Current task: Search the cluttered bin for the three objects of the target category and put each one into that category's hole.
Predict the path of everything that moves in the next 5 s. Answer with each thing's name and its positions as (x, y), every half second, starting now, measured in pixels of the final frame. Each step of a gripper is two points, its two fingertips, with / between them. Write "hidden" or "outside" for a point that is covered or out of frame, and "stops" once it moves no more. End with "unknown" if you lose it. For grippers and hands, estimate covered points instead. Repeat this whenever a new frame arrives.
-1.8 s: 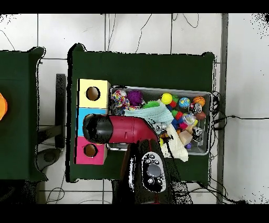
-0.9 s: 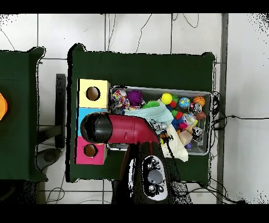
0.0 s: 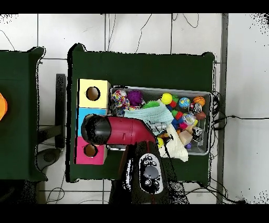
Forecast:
gripper: (108, 123)/(108, 123) (105, 128)/(105, 128) (106, 131)/(106, 131) (106, 134)/(106, 134) (103, 135)/(103, 135) (104, 135)/(104, 135) (113, 132)/(113, 132) (117, 129)/(117, 129) (114, 126)/(114, 126) (113, 123)/(113, 123) (106, 119)/(106, 119)

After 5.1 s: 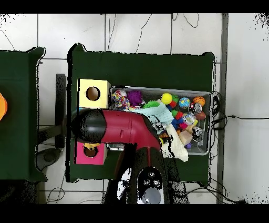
gripper: (104, 118)/(104, 118) (93, 116)/(93, 116) (93, 117)/(93, 117) (99, 114)/(99, 114) (100, 115)/(100, 115) (99, 117)/(99, 117) (98, 120)/(98, 120) (99, 124)/(99, 124) (98, 127)/(98, 127) (91, 132)/(91, 132) (89, 133)/(89, 133)

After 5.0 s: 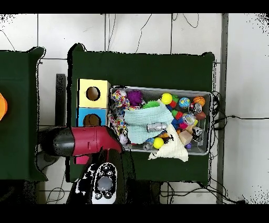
gripper: (89, 133)/(89, 133) (92, 133)/(92, 133) (96, 132)/(96, 132) (98, 138)/(98, 138) (95, 143)/(95, 143) (86, 148)/(86, 148) (85, 149)/(85, 149) (94, 144)/(94, 144) (96, 146)/(96, 146) stops

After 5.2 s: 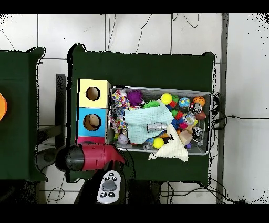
gripper: (97, 145)/(97, 145) (91, 147)/(97, 146) (91, 147)/(97, 146) (91, 147)/(97, 146) (96, 145)/(96, 145) (96, 146)/(96, 146) (96, 146)/(96, 146) (90, 148)/(96, 147) stops

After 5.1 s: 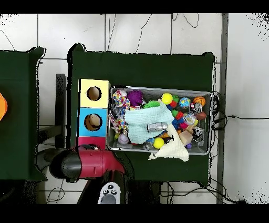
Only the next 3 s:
gripper: (90, 149)/(97, 148) (93, 153)/(102, 152) (95, 151)/(104, 151) (95, 151)/(104, 150) (114, 139)/(123, 139) (144, 127)/(153, 129) (150, 126)/(159, 128)

